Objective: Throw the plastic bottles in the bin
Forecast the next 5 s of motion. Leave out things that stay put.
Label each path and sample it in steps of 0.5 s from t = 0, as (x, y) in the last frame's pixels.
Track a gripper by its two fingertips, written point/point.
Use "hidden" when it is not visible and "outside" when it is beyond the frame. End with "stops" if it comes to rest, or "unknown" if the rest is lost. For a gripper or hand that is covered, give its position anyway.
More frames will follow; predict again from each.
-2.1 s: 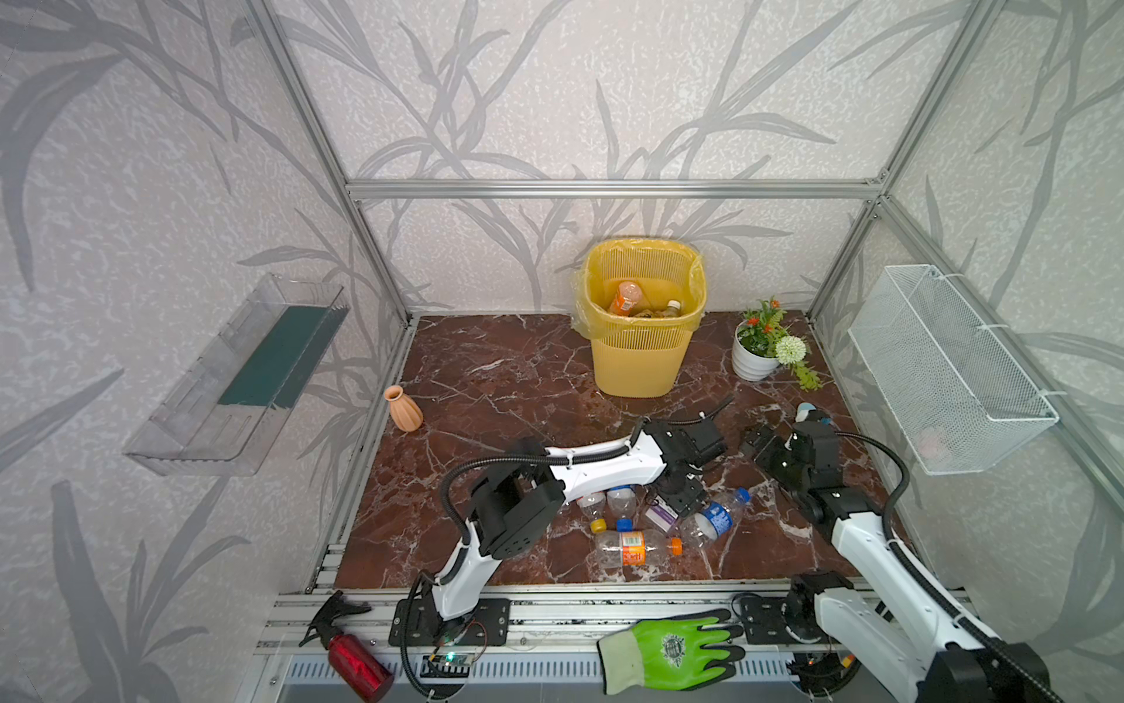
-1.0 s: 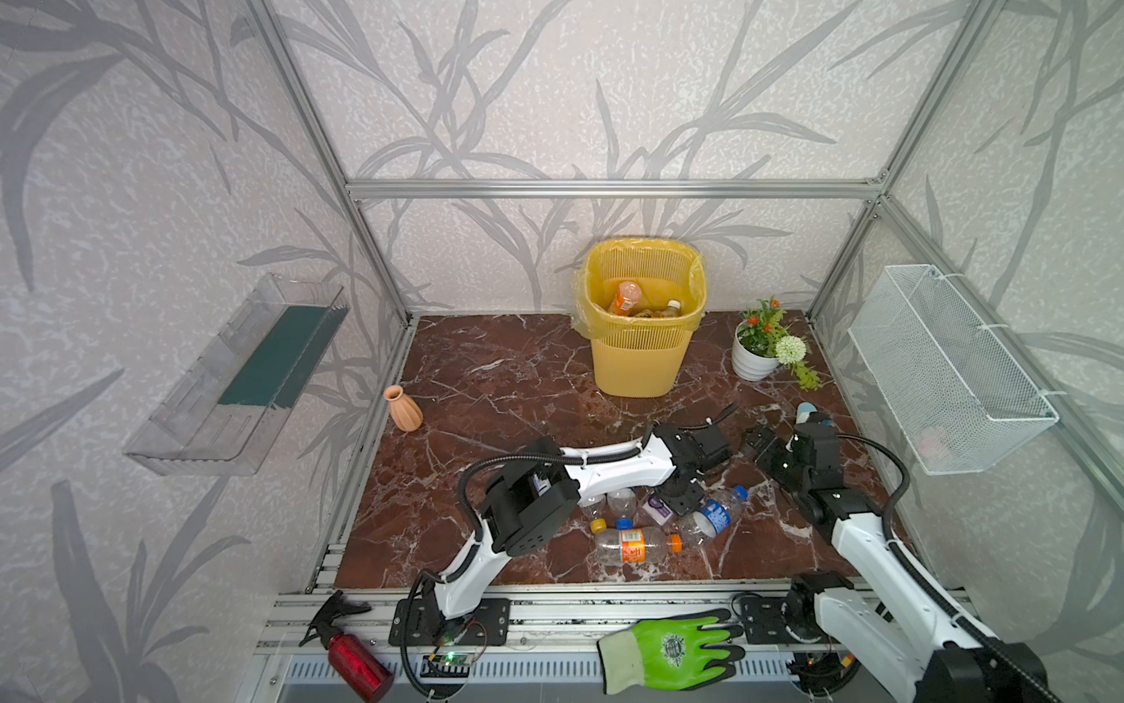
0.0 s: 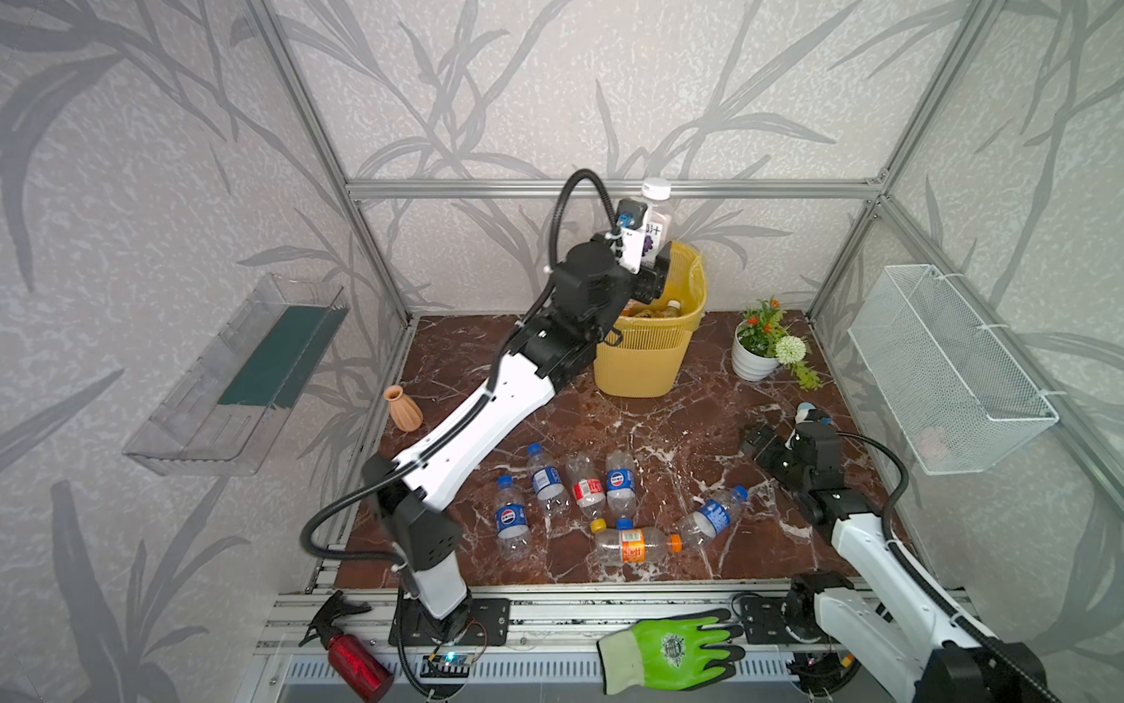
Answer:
purple-label bottle with white cap: (652, 223) hidden (641, 292) stops
blue-label water bottle: (713, 518) (713, 518) (713, 518) (713, 518) (716, 507) (731, 430) (745, 279) (671, 300) hidden hidden hidden
robot's left gripper: (629, 228)/(670, 243) (613, 248)/(665, 269) (569, 310)/(621, 330) (524, 341)/(578, 354) (507, 351)/(562, 361) (490, 366)/(544, 366) (475, 400)/(523, 389) (476, 408)/(523, 396) (463, 413)/(512, 398) (486, 442)/(531, 427) (484, 450)/(530, 434)
robot's right gripper: (743, 428)/(775, 454) (747, 439)/(780, 467) (741, 466)/(773, 498) (703, 504)/(738, 532) (703, 496)/(720, 512) (715, 420)/(732, 434) (746, 263)/(768, 265) (648, 241)/(686, 243) (701, 240)/(749, 242) (699, 363)/(738, 372) (650, 441)/(681, 420)

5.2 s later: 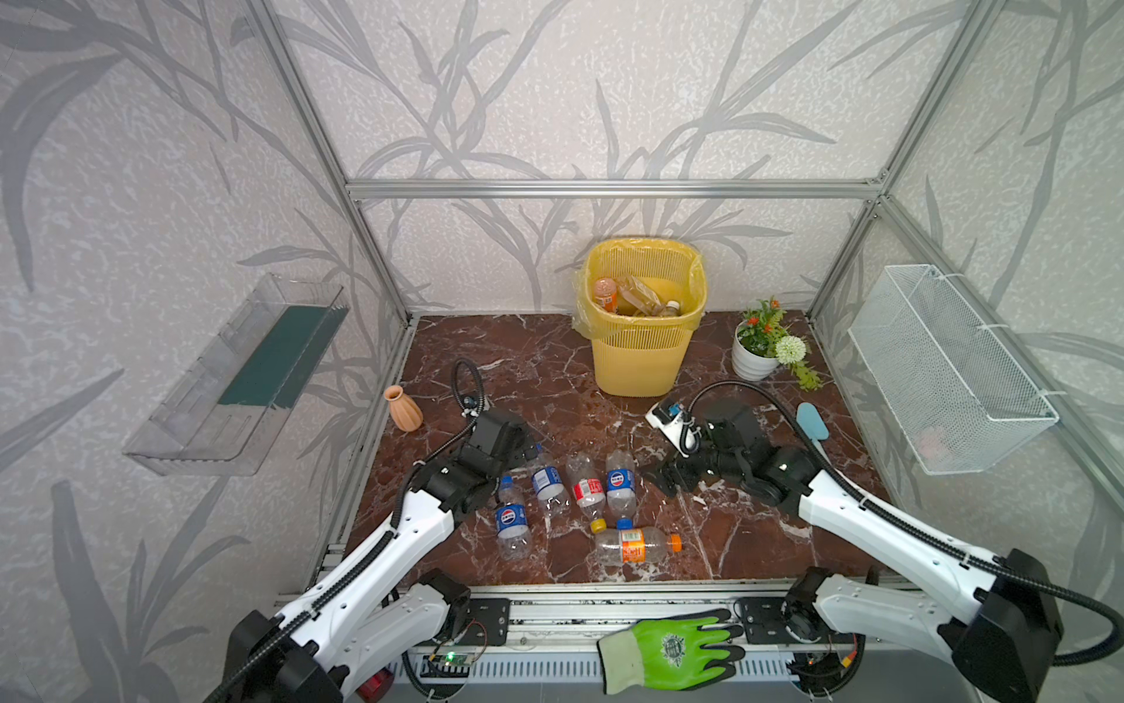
orange-label bottle: (636, 547) (636, 547) (636, 547) (636, 547) hidden hidden (692, 257) (639, 304) hidden hidden hidden
robot's left gripper: (477, 448)/(523, 431) (468, 444)/(514, 427) (465, 445)/(511, 428) (463, 446)/(509, 428) (462, 446)/(508, 427) (465, 441)/(510, 422) (476, 442)/(520, 424) (479, 433)/(524, 416) (503, 443)/(548, 432) (510, 439)/(556, 429) (497, 437)/(544, 425)
robot's right gripper: (638, 472)/(661, 438) (632, 550)/(634, 507) (626, 570)/(623, 527) (626, 571)/(623, 536) (620, 536)/(620, 505) (646, 410)/(670, 381) (667, 247)/(703, 225) (667, 258)/(719, 236) (713, 339)/(761, 336) (659, 458)/(692, 468) (617, 471)/(650, 481)

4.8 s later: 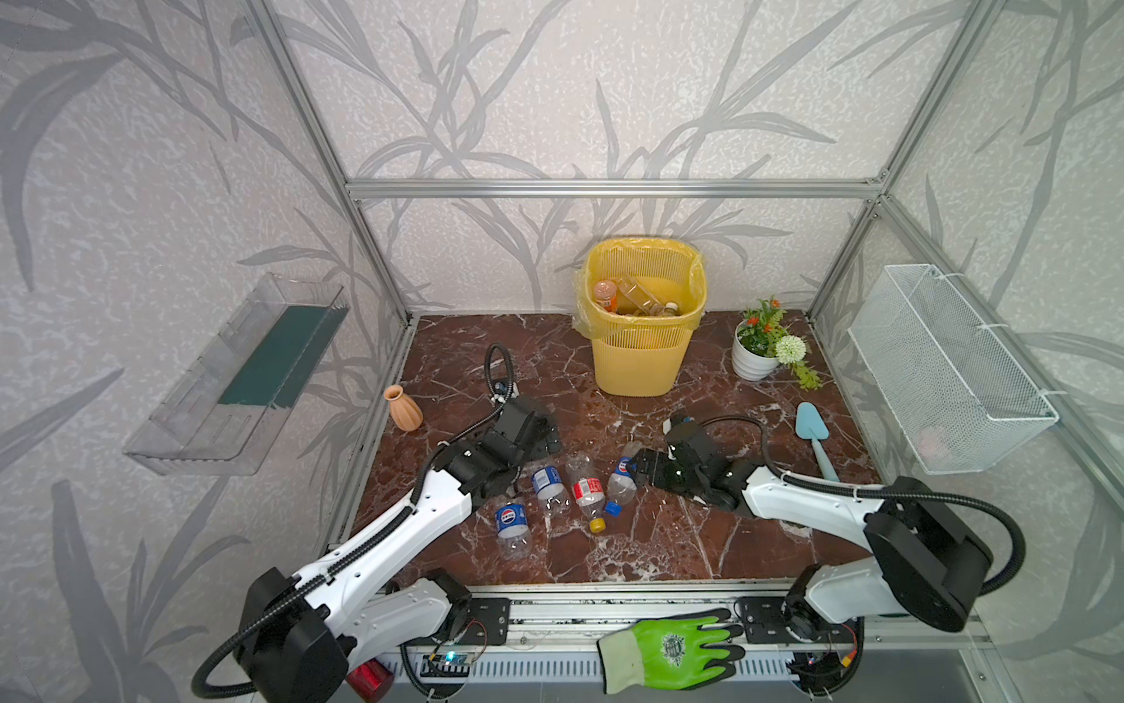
blue-label Pepsi bottle: (625, 480) (625, 480) (623, 476) (641, 439) (736, 332) (696, 275) (668, 293) stops
robot's left gripper: (503, 435)/(550, 425) (491, 440)/(538, 428) (486, 442)/(534, 430) (483, 443)/(531, 430) (471, 434)/(519, 417) (481, 436)/(528, 421) (492, 434)/(538, 421) (547, 450)/(590, 444) (573, 464)/(613, 458) (572, 473)/(611, 467) (573, 478)/(610, 472)
robot's right gripper: (627, 467)/(661, 476) (612, 470)/(641, 480) (612, 463)/(631, 470) (625, 434)/(640, 438) (714, 326)/(739, 315) (655, 250)/(696, 235) (695, 254)/(752, 241) (730, 373)/(779, 374) (758, 389)/(805, 402) stops

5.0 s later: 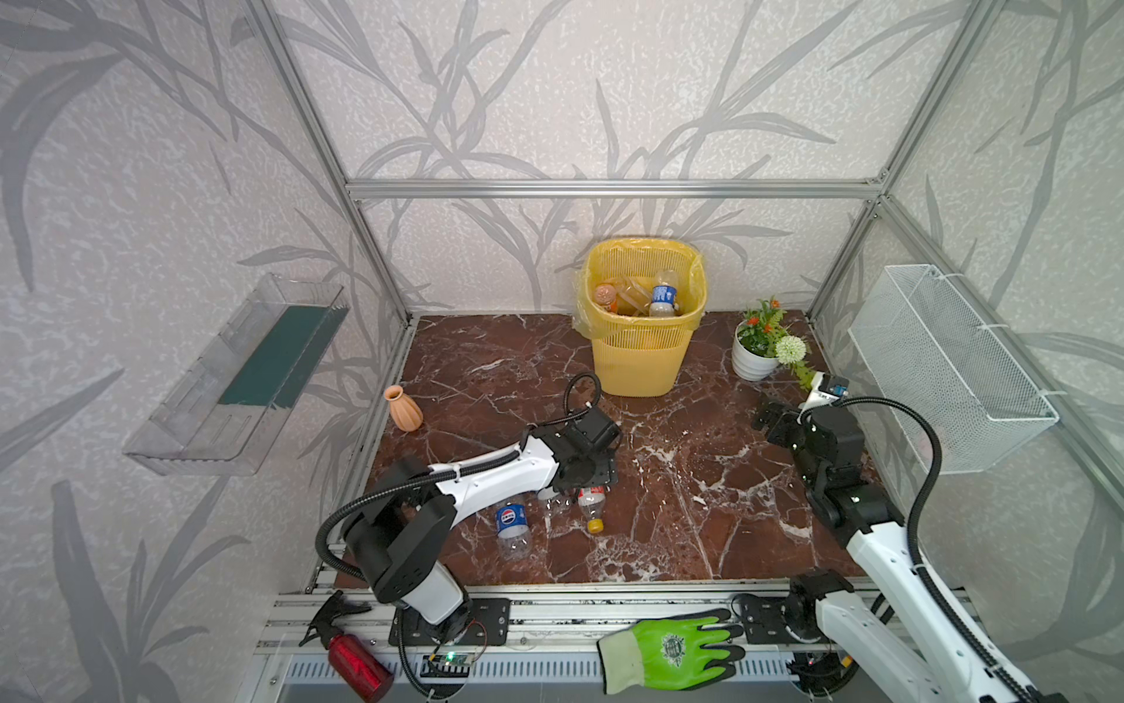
red-label bottle with yellow cap: (590, 494) (595, 492) (601, 494) (593, 388) (596, 256) (617, 261) (641, 299) stops
robot's left gripper: (573, 478)/(610, 472) (585, 473)/(620, 471) (592, 474)/(615, 474) (594, 375)/(621, 376) (559, 219)/(596, 228) (625, 243)/(673, 255) (541, 278)/(598, 284) (505, 434)/(551, 422) (522, 480)/(564, 465) (530, 489)/(568, 477) (539, 490)/(572, 481)
robot's right gripper: (762, 394)/(809, 410) (769, 395)/(816, 412) (775, 397)/(822, 416) (779, 399)/(825, 419) (782, 396)/(829, 417) (790, 400)/(838, 420) (778, 400)/(823, 419) (764, 395)/(805, 414) stops

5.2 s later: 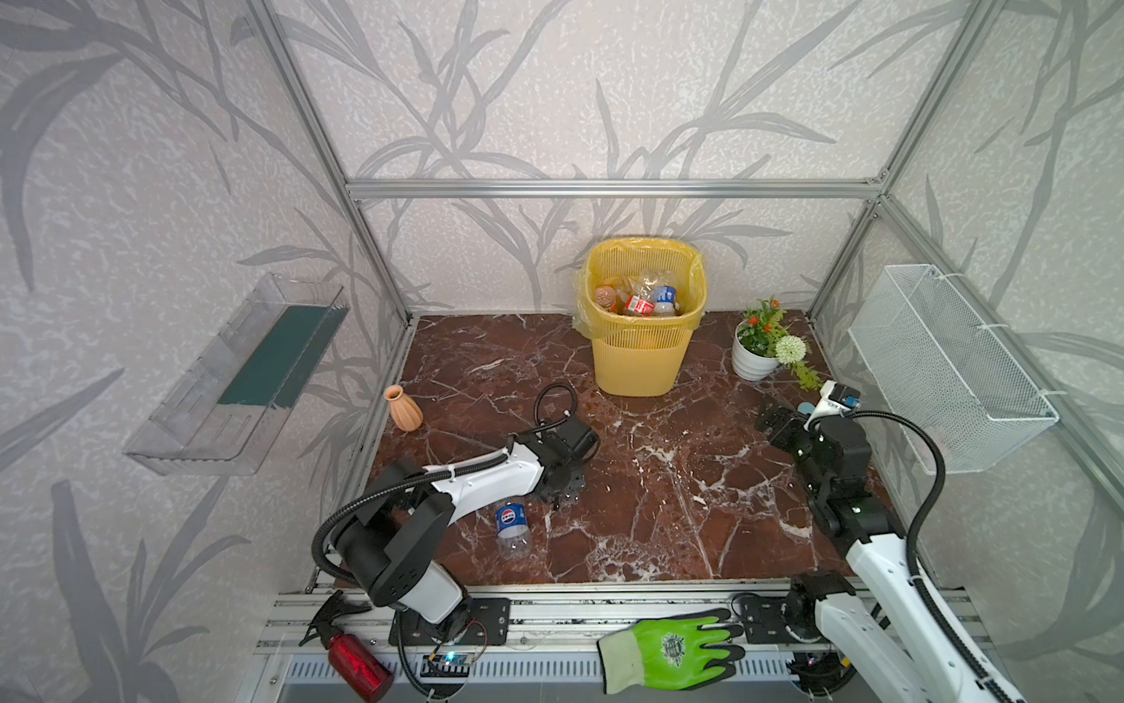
blue-label Pepsi bottle: (560, 476) (558, 393) (592, 332) (637, 281) (655, 260) stops
blue-label Pepsi bottle: (511, 518) (511, 518) (511, 518) (511, 518) (511, 518) (511, 518) (511, 518) (511, 518) (511, 518) (521, 495) (595, 408)
robot's left gripper: (549, 485)/(574, 478) (556, 429)/(578, 425) (565, 256)/(592, 260) (610, 266)/(657, 274) (557, 269)/(612, 277) (469, 353)/(522, 342) (396, 425)/(443, 394) (379, 437)/(424, 403) (384, 433)/(429, 400) (383, 434)/(428, 401) (412, 430)/(453, 405)
robot's right gripper: (765, 396)/(805, 415) (768, 396)/(809, 416) (777, 398)/(819, 417) (778, 402)/(822, 421) (771, 403)/(813, 421) (734, 387)/(769, 396) (574, 448)/(606, 438) (505, 527)/(536, 505) (489, 538)/(522, 517) (509, 525)/(528, 512) (576, 413)/(598, 393)

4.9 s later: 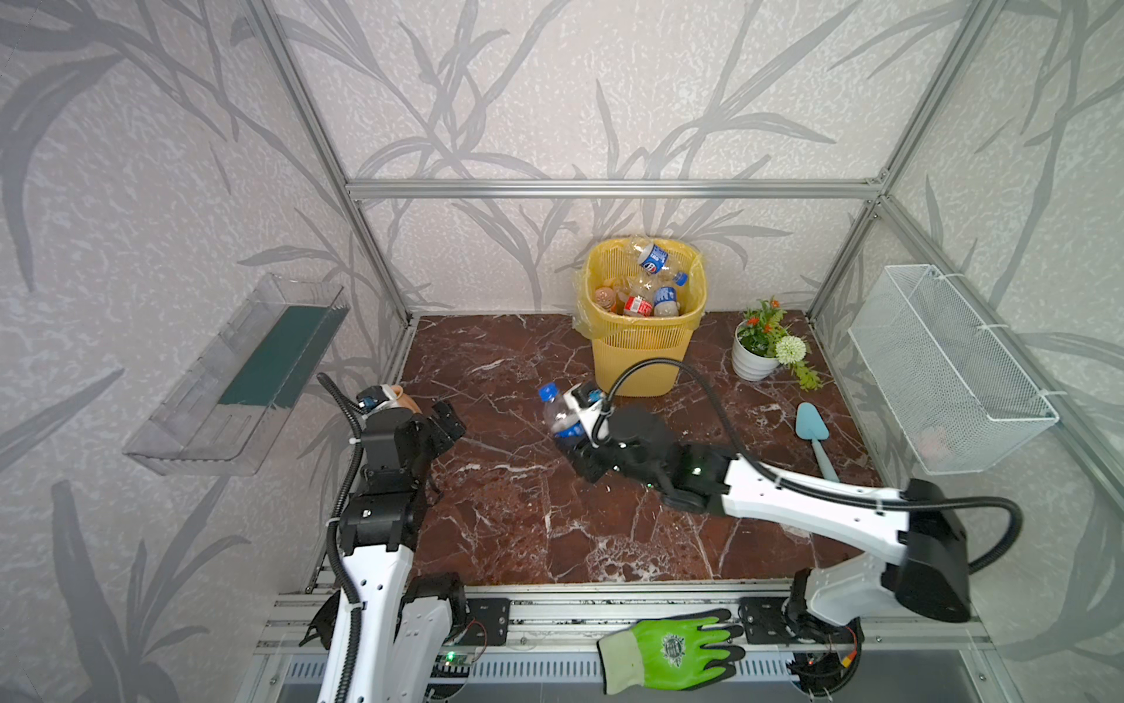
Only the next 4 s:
blue-label Pepsi bottle: (569, 427) (699, 332) (621, 296) (606, 290) stops
robot's left gripper: (405, 431)/(448, 404) (430, 425)/(469, 405) (445, 423)/(485, 405) (437, 423)/(479, 404) (436, 432)/(478, 411) (411, 435)/(458, 412) (410, 432)/(456, 411) (429, 432)/(473, 421) (434, 411)/(478, 402)
robot's right gripper: (553, 442)/(573, 424) (668, 334)/(705, 312) (629, 298)/(673, 271) (701, 308)/(755, 288) (727, 397)/(776, 386) (718, 422)/(760, 414) (713, 407)/(754, 399) stops

